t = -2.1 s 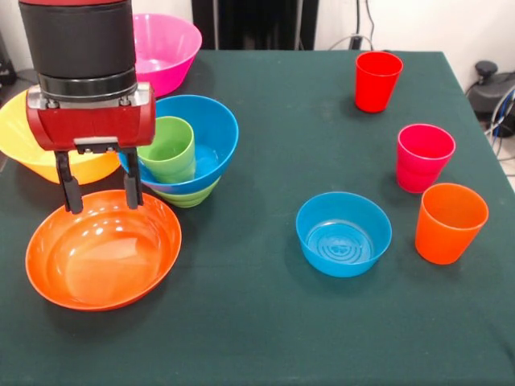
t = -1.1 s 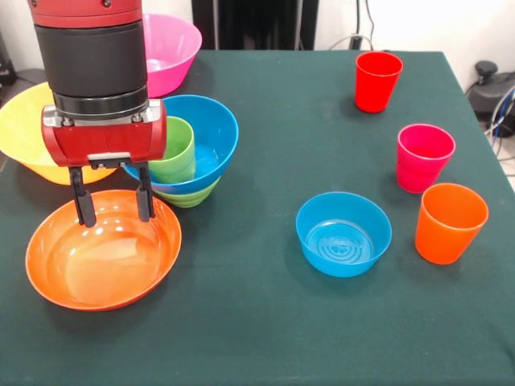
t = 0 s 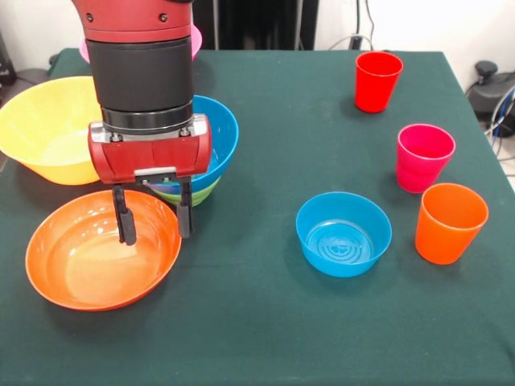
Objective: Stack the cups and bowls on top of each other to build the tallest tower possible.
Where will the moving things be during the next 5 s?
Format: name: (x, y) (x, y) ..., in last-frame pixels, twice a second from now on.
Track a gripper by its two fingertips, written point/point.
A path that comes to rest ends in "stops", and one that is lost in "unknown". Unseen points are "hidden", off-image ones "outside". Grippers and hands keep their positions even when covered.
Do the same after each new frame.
gripper: (184, 234)/(142, 239) (182, 237)/(140, 242) (183, 238)/(142, 243) (191, 241)/(151, 246) (199, 242)/(160, 248) (203, 243)/(164, 248) (203, 244)/(164, 249) (205, 250)/(168, 255) (203, 256)/(166, 261) (189, 257)/(152, 261) (186, 257)/(149, 261)

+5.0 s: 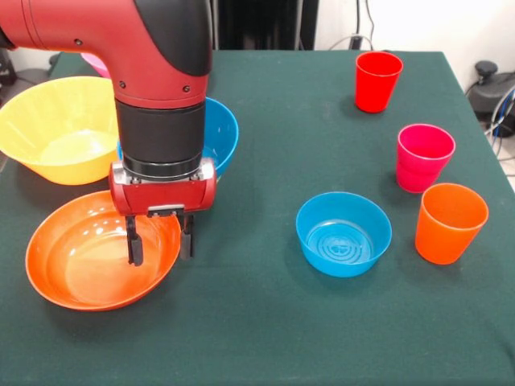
gripper: (185, 257)/(148, 261) (197, 260)/(161, 264) (197, 267)/(161, 271) (182, 275)/(146, 278) (177, 274)/(141, 277) (177, 274)/(141, 277) (177, 274)/(141, 277) (178, 274)/(142, 277) (177, 275)/(141, 278) (174, 278)/(137, 281) (170, 280)/(133, 282)

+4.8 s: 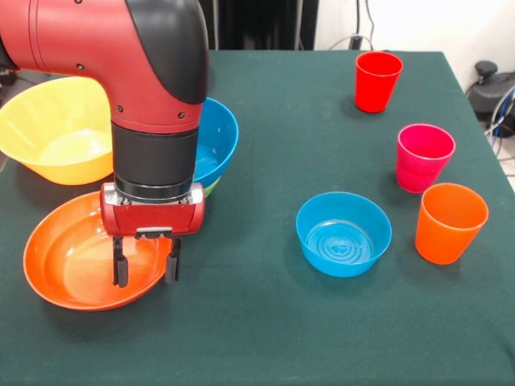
shallow orange bowl: (101, 251) (98, 249) (97, 249) (96, 249) (83, 259) (83, 261) (97, 253) (93, 220) (88, 189) (71, 159) (56, 121)
gripper: (171, 280)/(134, 282) (170, 278)/(134, 280) (180, 279)/(146, 282) (181, 280)/(148, 282) (160, 279)/(149, 280) (156, 276)/(150, 276) (168, 256)/(168, 256) (169, 234)/(169, 234) (165, 208)/(165, 208) (145, 187)/(145, 187) (127, 144)/(127, 144)

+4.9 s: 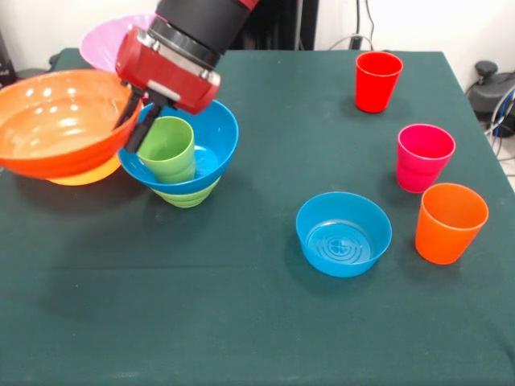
shallow orange bowl: (56, 124) (57, 99) (62, 98) (66, 100) (70, 102) (72, 102) (73, 103) (91, 116) (110, 122) (123, 120) (134, 121)
gripper: (128, 148)/(128, 148) (129, 123)/(129, 123) (134, 122)/(134, 122) (141, 124)/(141, 124) (144, 125)/(144, 125) (145, 125)/(145, 125) (145, 126)/(145, 126) (160, 134)/(160, 134) (179, 142)/(179, 142) (191, 138)/(191, 138) (204, 139)/(204, 139)

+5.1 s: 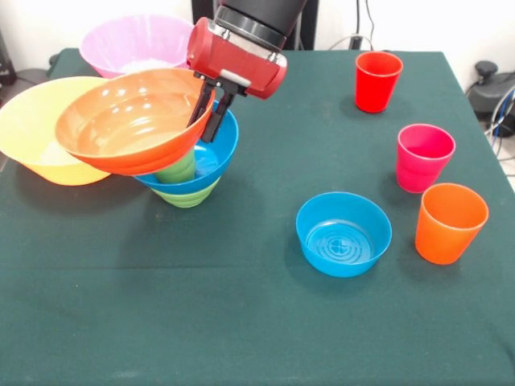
shallow orange bowl: (135, 121) (132, 114) (129, 107) (128, 104) (130, 107) (134, 111) (140, 113) (148, 113) (158, 115) (163, 117) (160, 112)
gripper: (204, 139)/(204, 139) (198, 133)/(198, 133) (192, 126)/(192, 126) (192, 127)/(192, 127) (193, 129)/(193, 129) (197, 134)/(197, 134) (205, 134)/(205, 134) (209, 131)/(209, 131) (222, 134)/(222, 134) (224, 136)/(224, 136) (219, 131)/(219, 131)

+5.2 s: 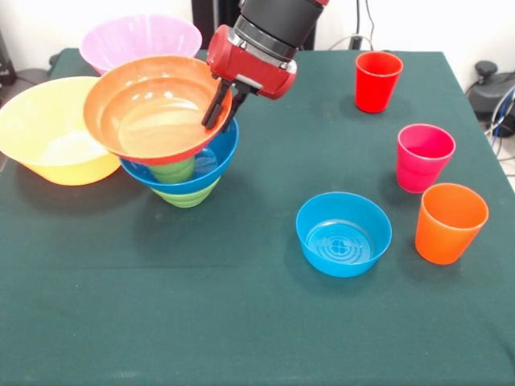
gripper: (217, 130)/(217, 130) (216, 128)/(216, 128) (217, 130)/(217, 130) (218, 131)/(218, 131) (218, 131)/(218, 131) (231, 138)/(204, 126) (231, 138)/(204, 127) (230, 138)/(203, 126) (231, 137)/(203, 125) (234, 135)/(206, 123) (242, 134)/(215, 123)

